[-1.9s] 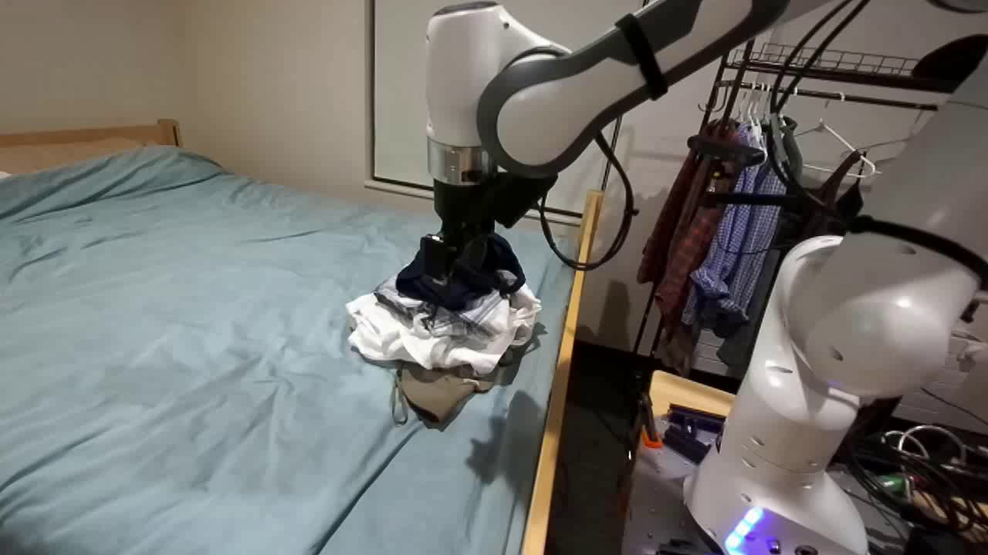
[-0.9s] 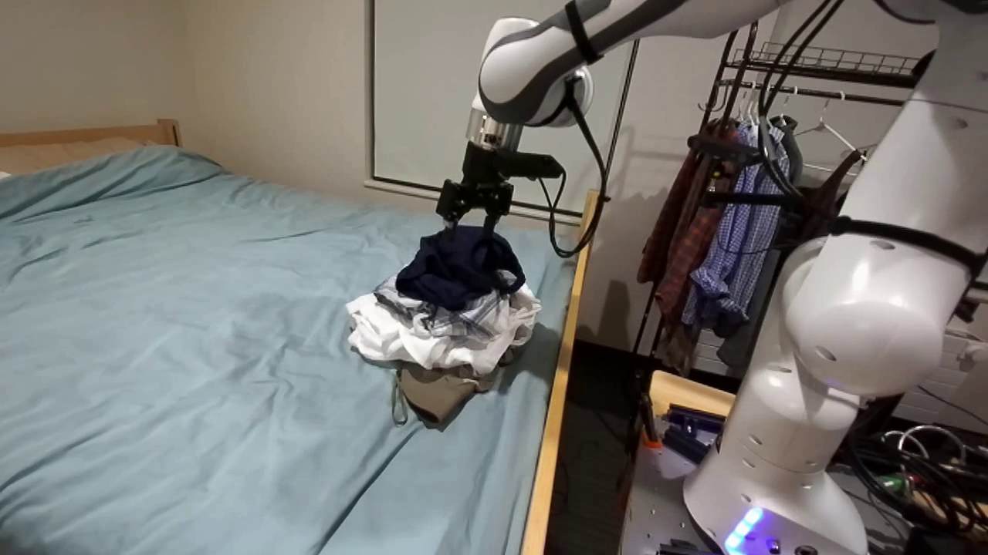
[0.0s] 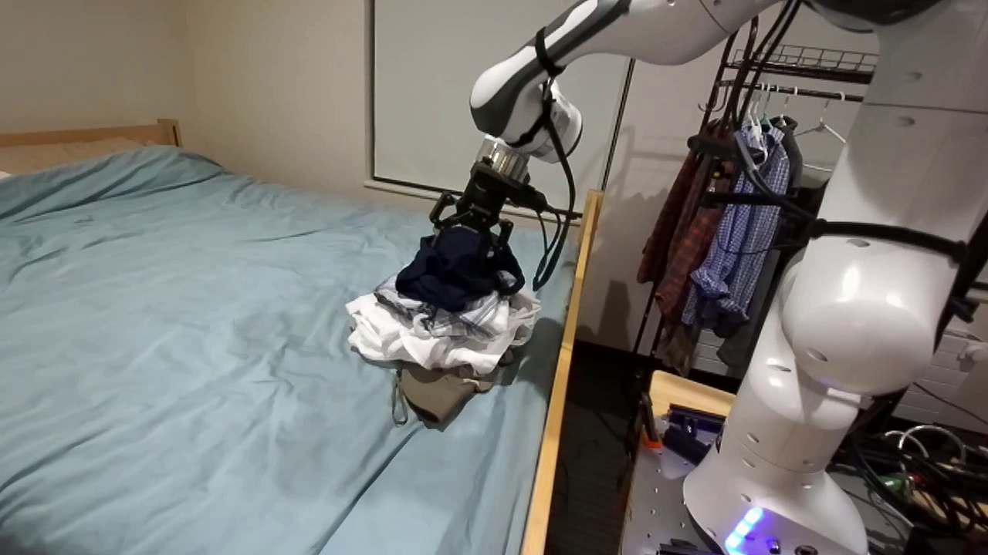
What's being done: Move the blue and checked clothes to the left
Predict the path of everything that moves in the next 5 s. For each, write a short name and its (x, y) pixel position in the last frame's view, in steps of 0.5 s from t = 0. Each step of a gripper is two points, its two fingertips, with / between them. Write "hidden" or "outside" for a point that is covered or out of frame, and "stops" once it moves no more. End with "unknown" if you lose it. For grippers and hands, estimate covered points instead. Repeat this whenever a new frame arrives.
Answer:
navy blue garment: (460, 270) (460, 270) (457, 270) (453, 274) (448, 277) (418, 279) (312, 299) (285, 340) (267, 357) (278, 383) (305, 410)
gripper: (477, 266)/(436, 250) (486, 266)/(447, 244) (465, 260)/(430, 234) (450, 273)/(424, 255) (432, 270)/(423, 264) (390, 247)/(387, 245) (316, 225)/(312, 223) (267, 265)/(263, 265) (229, 282)/(224, 284) (274, 291)/(270, 293) (301, 288)/(298, 290)

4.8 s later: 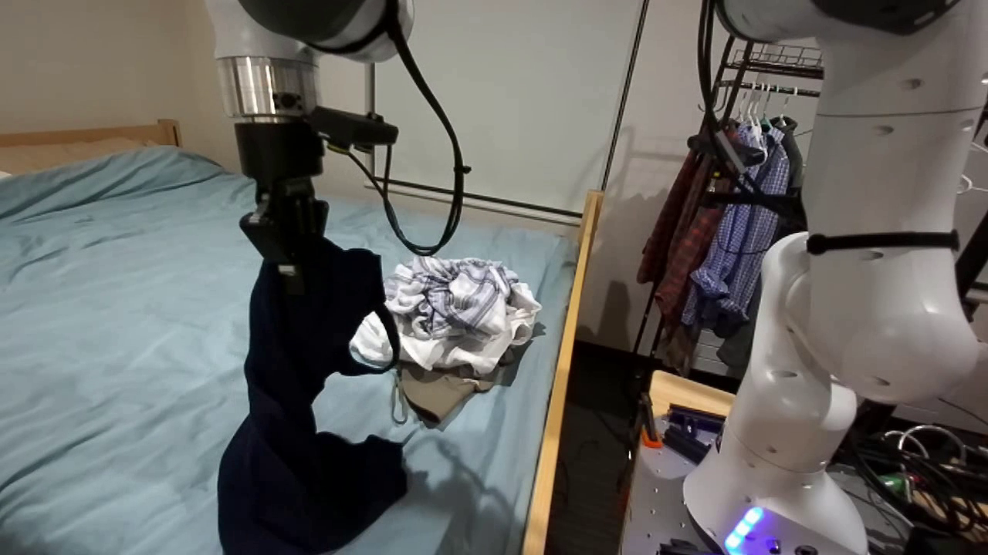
navy blue garment: (306, 410) (304, 411) (303, 412) (309, 440) (316, 468) stops
gripper: (304, 290)/(301, 292) (300, 288)/(297, 290) (300, 288)/(297, 290) (302, 287)/(295, 292) (289, 296)/(258, 313) (284, 298)/(232, 317) (349, 294)/(301, 299) (412, 256)/(370, 266) (411, 242)/(368, 254) (416, 249)/(375, 262) (444, 260)/(408, 273)

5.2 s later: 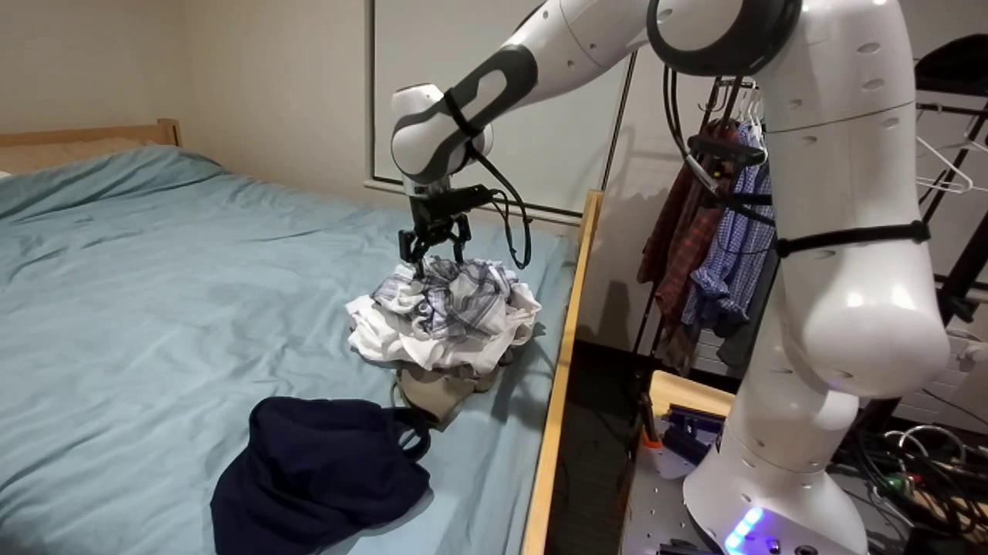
gripper: (458, 262)/(423, 276) (464, 293)/(424, 300) (487, 307)/(446, 305) (434, 312)/(409, 307) (418, 312)/(413, 311) (442, 296)/(438, 296) (473, 267)/(468, 266) (471, 291)/(447, 290) (484, 290)/(450, 288) (468, 315)/(436, 314) (464, 316)/(443, 314)

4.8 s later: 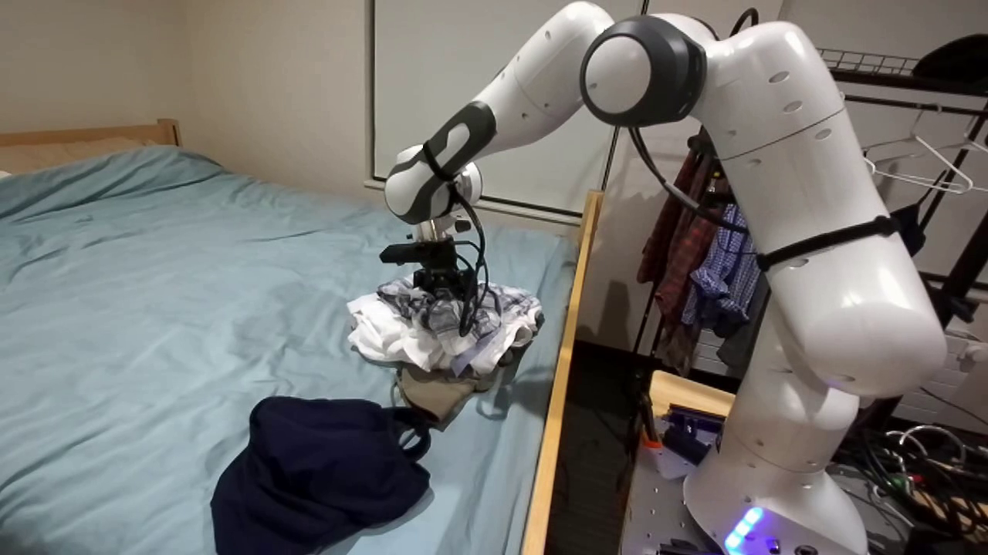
grey checked garment: (454, 316) (450, 314) (446, 311) (435, 292) (411, 239) (386, 185) (360, 144) (270, 199) (227, 237) (251, 301) (276, 351)
gripper: (467, 317)/(440, 315) (457, 313)/(445, 312) (448, 310)/(445, 310) (418, 287)/(414, 286) (390, 212)/(384, 211) (363, 126)/(356, 126) outside outside outside (271, 135)/(264, 137) (293, 231)/(288, 234)

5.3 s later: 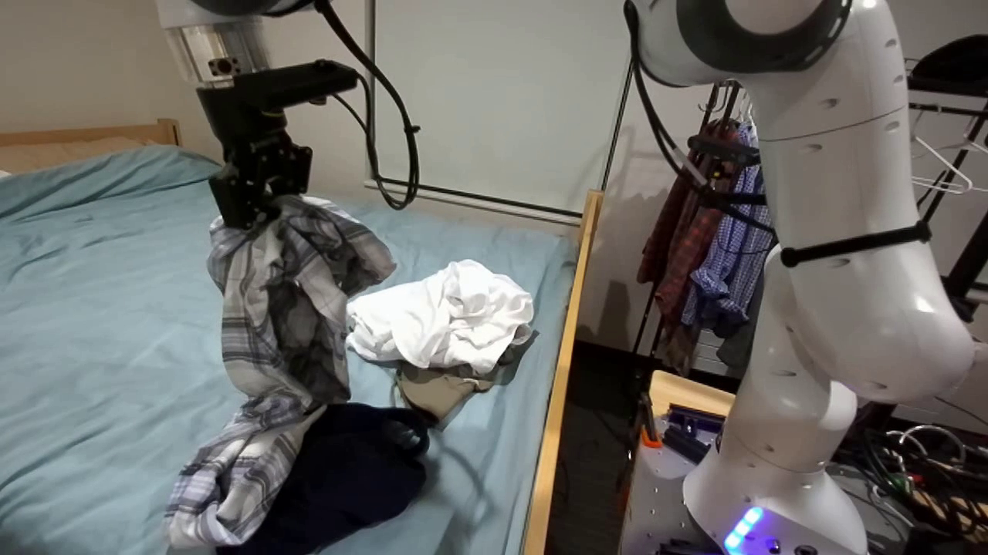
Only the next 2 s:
grey checked garment: (275, 356) (272, 413) (278, 461) (279, 468) (278, 470)
gripper: (295, 232)/(289, 235) (297, 335)/(293, 340) (314, 436)/(310, 440) (321, 447)/(309, 459) (338, 411)/(314, 449)

